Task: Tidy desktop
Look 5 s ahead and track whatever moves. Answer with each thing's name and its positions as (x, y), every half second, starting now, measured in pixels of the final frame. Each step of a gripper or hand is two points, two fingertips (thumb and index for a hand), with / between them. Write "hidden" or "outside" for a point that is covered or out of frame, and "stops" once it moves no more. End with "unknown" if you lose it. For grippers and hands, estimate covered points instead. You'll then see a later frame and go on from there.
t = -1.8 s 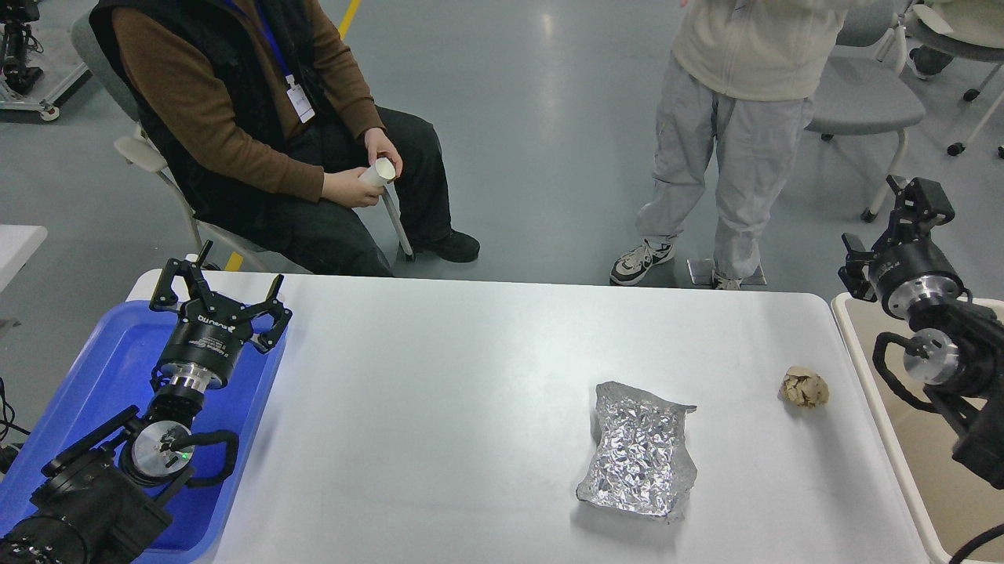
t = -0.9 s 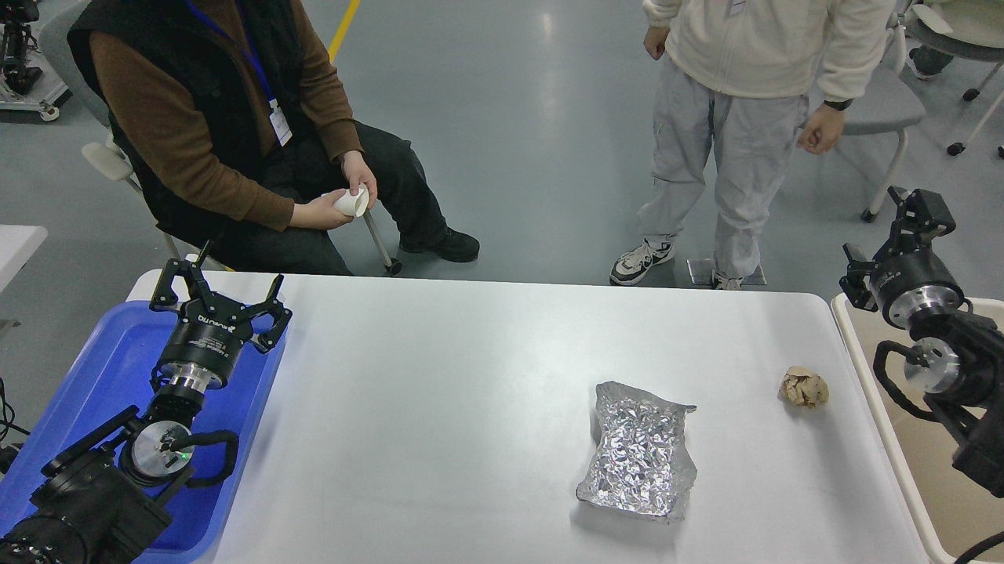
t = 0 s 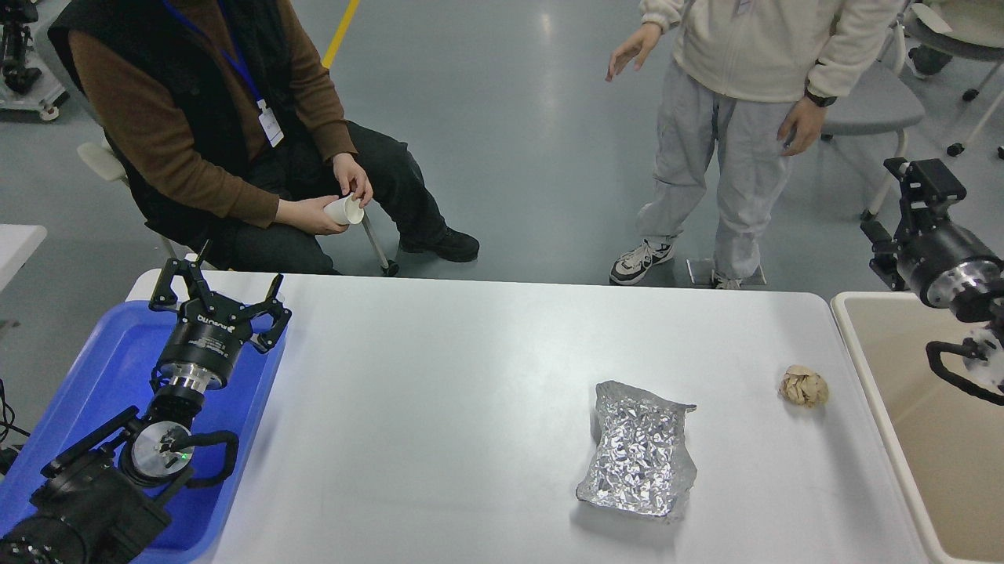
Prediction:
silver foil bag: (637, 450) (637, 450) (637, 450) (637, 450) (637, 450) (637, 450) (637, 450) (635, 436) (629, 411) (612, 278) (715, 152)
white paper cup: (344, 210) (344, 205) (344, 200) (343, 200) (342, 201) (343, 202) (346, 203) (348, 205) (351, 205) (371, 184) (380, 174)
seated person's left-side hand: (336, 197)/(348, 222) (336, 192)/(350, 217) (336, 187)/(353, 211) (335, 186)/(353, 211) (335, 186)/(351, 211) (337, 187)/(351, 212) (338, 189)/(351, 214) (340, 192)/(353, 217) (341, 194)/(356, 218) (356, 173)/(375, 196) (365, 162)/(385, 186)
seated person's right-side hand: (345, 193)/(358, 201) (347, 188)/(358, 196) (349, 183)/(359, 192) (348, 183)/(358, 191) (347, 183)/(356, 190) (347, 184)/(357, 191) (348, 185)/(357, 192) (348, 188)/(360, 195) (346, 190)/(362, 195) (358, 172)/(375, 175) (367, 162)/(382, 165)
standing person's left-side hand: (638, 64)/(609, 78) outside outside (630, 24)/(601, 13) (669, 32)/(645, 14) outside outside outside (598, 54)/(572, 47) outside (673, 22)/(659, 27)
standing person's right-side hand: (780, 136)/(784, 155) (801, 136)/(803, 154) (822, 136)/(821, 154) (793, 55)/(790, 66) (751, 3)/(741, 8) (731, 39)/(718, 49) (736, 99)/(725, 119) (734, 114)/(725, 138) (721, 92)/(709, 114) outside outside
robot's right gripper: (893, 154)/(876, 212) (812, 251)/(855, 279) (742, 354)/(796, 362) (674, 393)/(727, 390) (663, 423)/(715, 419) (647, 437)/(697, 432) (661, 456)/(662, 456) (666, 455)/(666, 455) (656, 407)/(656, 407) (633, 277)/(633, 277) (726, 146)/(726, 146)

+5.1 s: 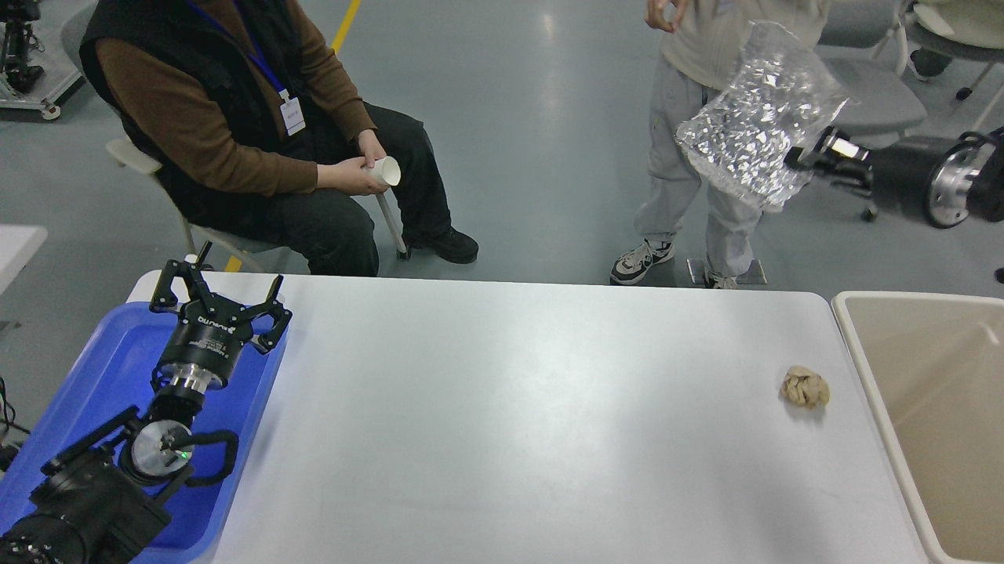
silver foil bag: (762, 117) (993, 203) (973, 324) (953, 410) (947, 415) hidden hidden hidden hidden hidden hidden
white paper cup: (381, 172) (367, 179) (374, 176) (383, 173) (385, 172) (374, 173) (363, 175) stops
seated person's left-side hand: (366, 160)/(386, 185) (352, 169)/(374, 193) (357, 166)/(379, 190) (366, 165)/(389, 187) (368, 164)/(391, 185) (360, 160)/(385, 185) (354, 162)/(374, 187) (351, 165)/(368, 189) (350, 166)/(366, 190) stops
seated person's right-side hand: (369, 160)/(383, 163) (350, 169)/(367, 169) (357, 165)/(375, 165) (368, 162)/(383, 162) (371, 161)/(387, 162) (363, 159)/(381, 164) (359, 161)/(380, 171) (359, 162)/(379, 177) (360, 163)/(381, 181) (359, 161)/(384, 189) (358, 161)/(384, 190)
standing person's left-side hand: (673, 22)/(659, 27) (679, 27)/(663, 33) (724, 26)/(710, 33) (736, 58)/(725, 67) (764, 112)/(750, 110) (895, 113)/(874, 111) (834, 77)/(821, 82) (815, 72)/(801, 81) (816, 67)/(802, 76) (850, 70)/(834, 84) outside
standing person's right-side hand: outside outside outside (877, 101)/(878, 113) outside (955, 83)/(948, 95) (935, 101)/(924, 114) outside (986, 107)/(981, 120) (982, 120)/(974, 133) (972, 106)/(963, 121)
robot's right gripper: (809, 136)/(809, 136) outside outside outside (997, 404)/outside (956, 361)/(984, 421) (973, 237)/(972, 300) (975, 65)/(944, 138) (884, 75)/(852, 142) (854, 85)/(822, 150) (858, 64)/(814, 130)

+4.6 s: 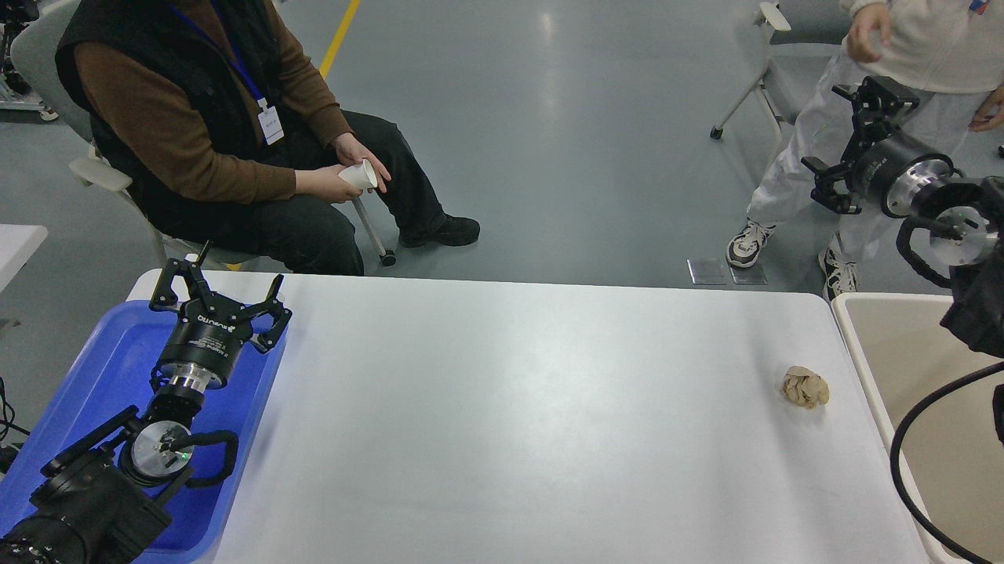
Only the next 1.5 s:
standing person's right-side hand: (977, 116)/(968, 130) (969, 102)/(961, 117) (961, 89)/(954, 104) (971, 74)/(965, 89)
robot's right gripper: (854, 79)/(820, 145) (847, 93)/(801, 155) (813, 216)/(764, 264) (846, 211)/(788, 254)

